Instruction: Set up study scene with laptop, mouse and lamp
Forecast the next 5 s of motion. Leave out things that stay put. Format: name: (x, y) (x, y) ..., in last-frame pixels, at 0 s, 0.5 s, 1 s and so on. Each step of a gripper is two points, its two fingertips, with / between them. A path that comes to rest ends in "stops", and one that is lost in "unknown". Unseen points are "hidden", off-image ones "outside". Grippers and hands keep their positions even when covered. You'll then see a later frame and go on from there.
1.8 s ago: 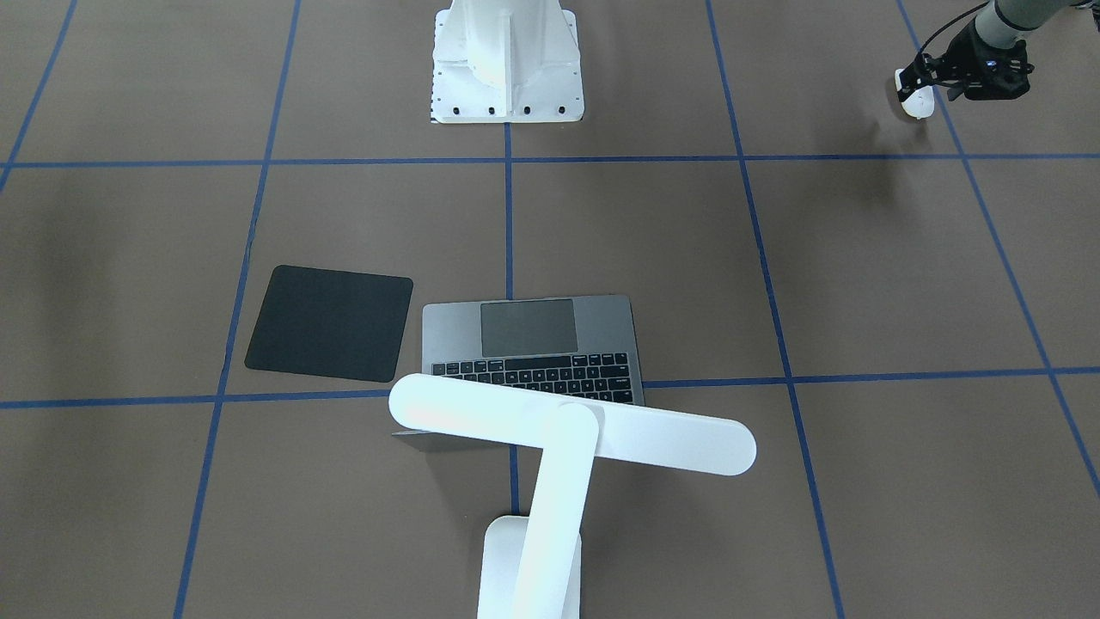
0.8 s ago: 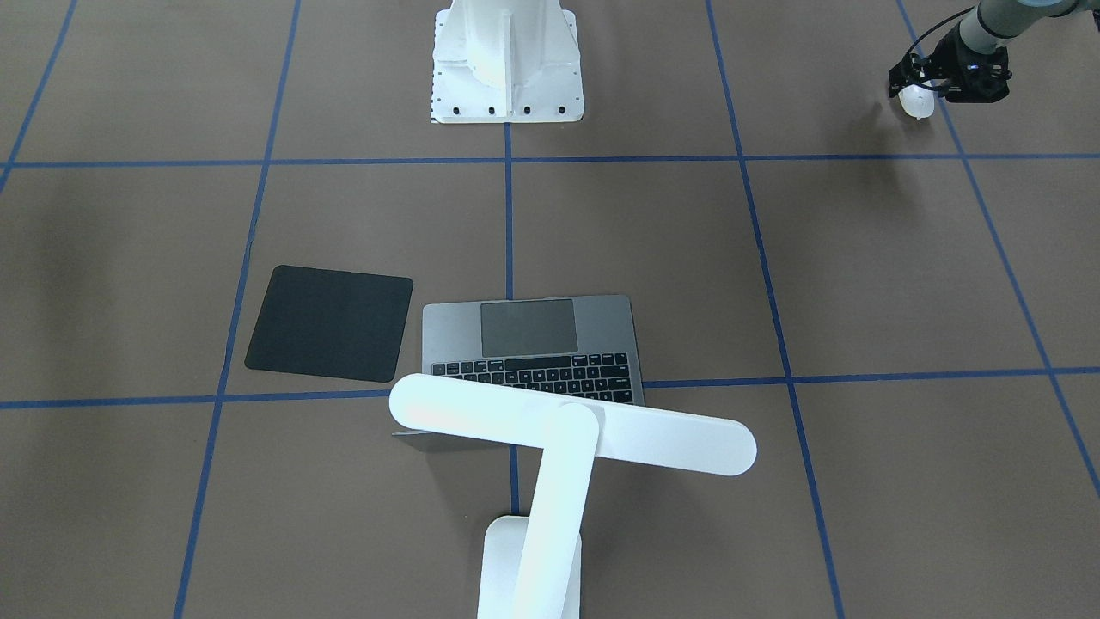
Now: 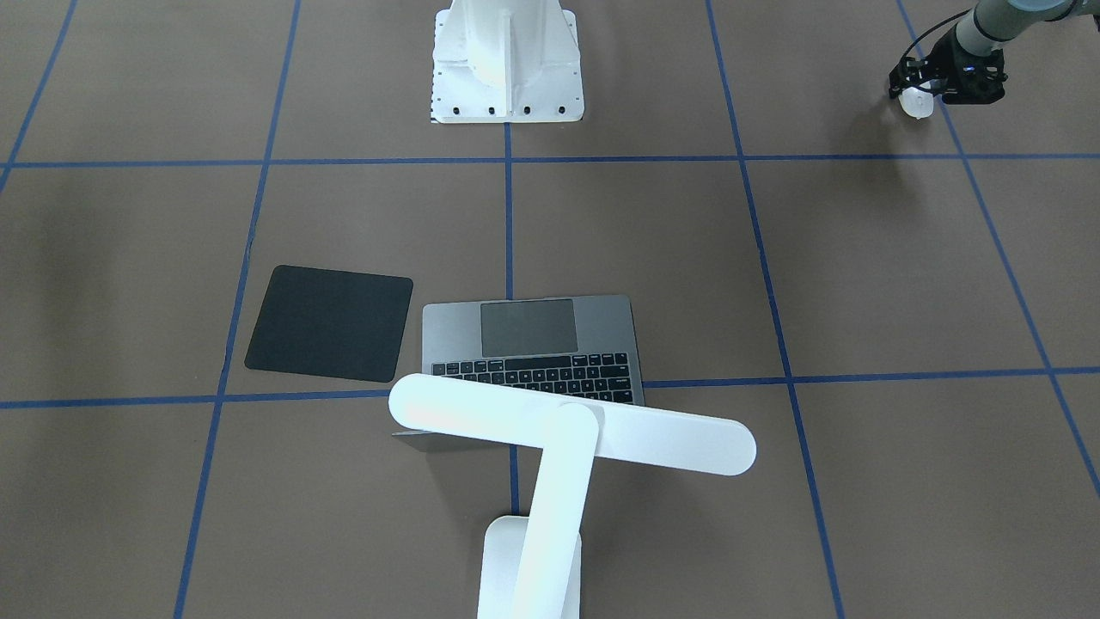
white computer mouse: (913, 93) (911, 93) (893, 95) (872, 97) (835, 116) (771, 162) (683, 199) (591, 235) (506, 269) (432, 300) (384, 313)
robot's left gripper: (931, 96)/(891, 96) (924, 94)/(894, 93) (920, 90)/(891, 88) (883, 101)/(855, 97) (850, 125)/(822, 117) (789, 169)/(759, 159) (694, 209)/(659, 198) (611, 236)/(573, 226) (518, 276)/(478, 269) (426, 311)/(383, 309) (387, 328)/(345, 326)

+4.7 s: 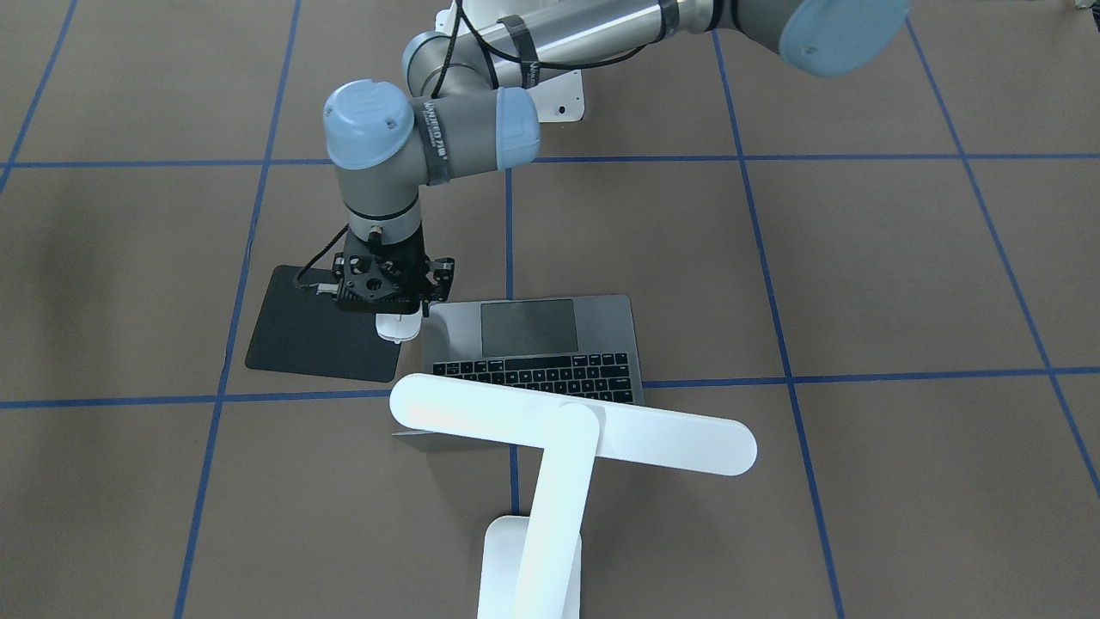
white computer mouse: (397, 315) (372, 312) (346, 309) (338, 313) (343, 321) stops
robot's left gripper: (402, 325)/(359, 323) (375, 324)/(333, 321) (363, 308)/(322, 307) (362, 309)/(318, 309) (366, 306)/(312, 307) (362, 304)/(297, 304) (459, 289)/(391, 286) (668, 269)/(601, 255) (893, 278)/(822, 260) (1068, 234)/(992, 217) outside/(1059, 224)

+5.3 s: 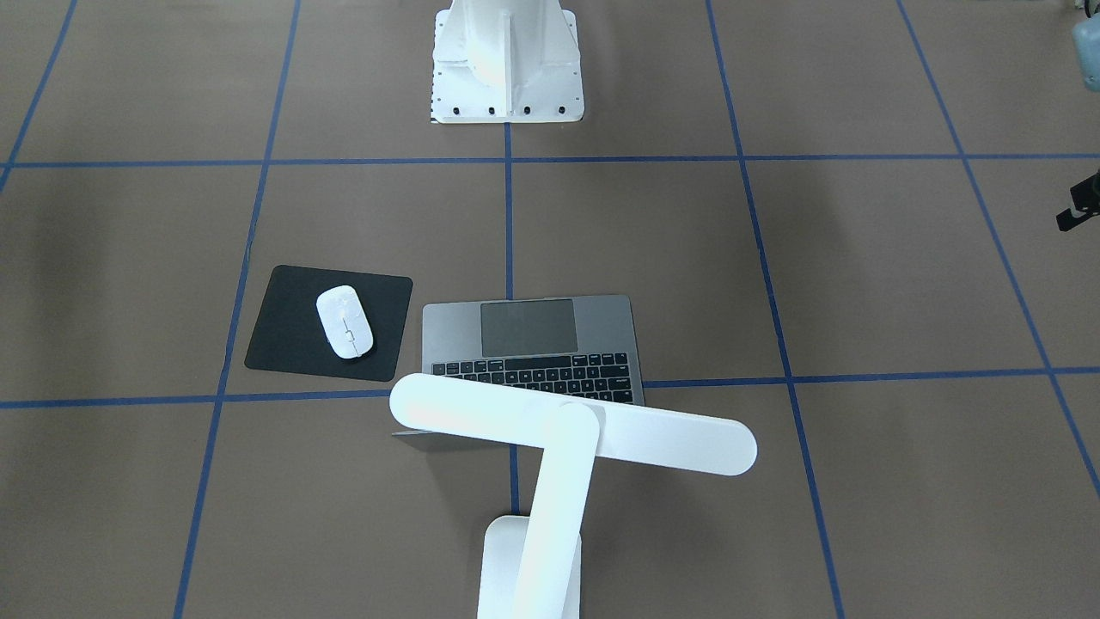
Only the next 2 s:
robot's left gripper: outside/(1089, 229) outside outside outside outside

